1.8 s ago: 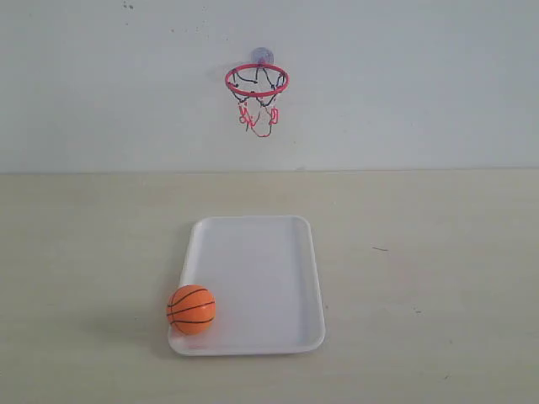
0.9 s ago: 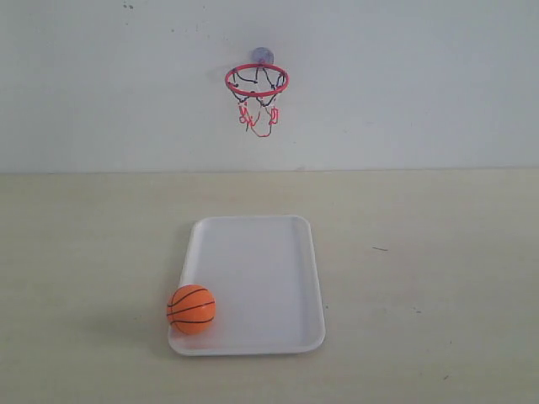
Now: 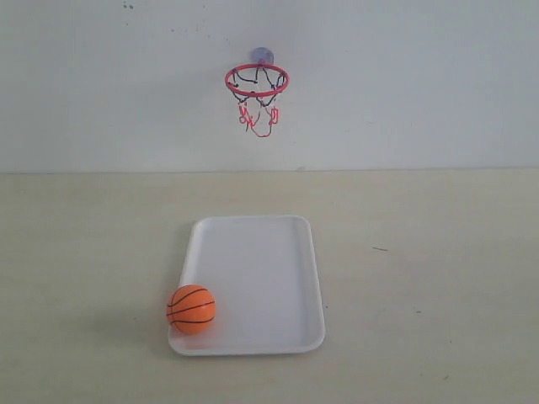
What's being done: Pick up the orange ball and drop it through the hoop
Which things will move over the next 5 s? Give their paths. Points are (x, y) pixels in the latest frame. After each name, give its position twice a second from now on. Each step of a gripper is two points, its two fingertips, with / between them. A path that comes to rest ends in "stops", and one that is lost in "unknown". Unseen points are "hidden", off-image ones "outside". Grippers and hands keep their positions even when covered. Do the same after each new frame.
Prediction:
small orange basketball: (191, 310) (191, 310) (191, 310) (191, 310) (191, 310) (191, 310) (191, 310) (191, 310) (192, 309) (199, 254) (229, 203)
robot's right gripper: outside outside (360, 242)/(360, 241) (239, 284)/(287, 259) (177, 299)/(234, 291) (150, 310)/(225, 302) (155, 302)/(226, 293) (154, 300)/(226, 292) (170, 303)/(212, 299) (170, 282)/(208, 275) (198, 202)/(234, 184)

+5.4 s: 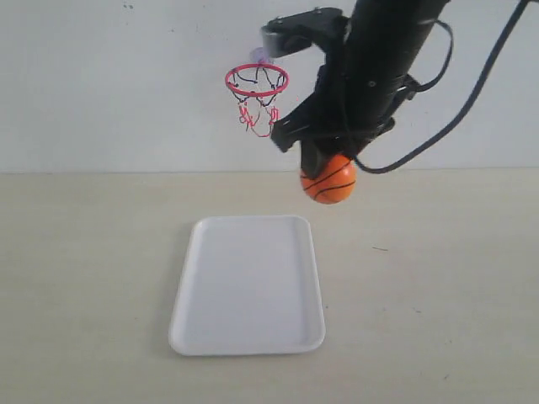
small orange basketball: (328, 177) (419, 130) (349, 80) (287, 38) (264, 46) (243, 84) (221, 129) (200, 171) (181, 191) (170, 209) (163, 225)
robot's right gripper: (302, 174)/(335, 159) (399, 123)/(432, 116) (294, 41)/(315, 46) (287, 22)/(307, 29) (257, 42)/(279, 43) (257, 46)/(279, 45) (270, 50)/(272, 50) (349, 70)/(349, 70) (393, 82)/(393, 82) (451, 281)/(451, 281) (458, 250)/(459, 250)

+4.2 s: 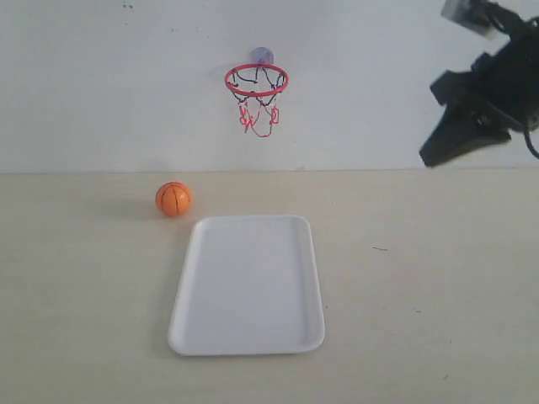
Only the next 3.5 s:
small orange basketball: (174, 199) (167, 215) (161, 231) (157, 245) (162, 247) (167, 250) stops
robot's right gripper: (423, 161)/(423, 161) (455, 309)/(455, 309) (513, 148)/(513, 148) outside outside outside outside outside

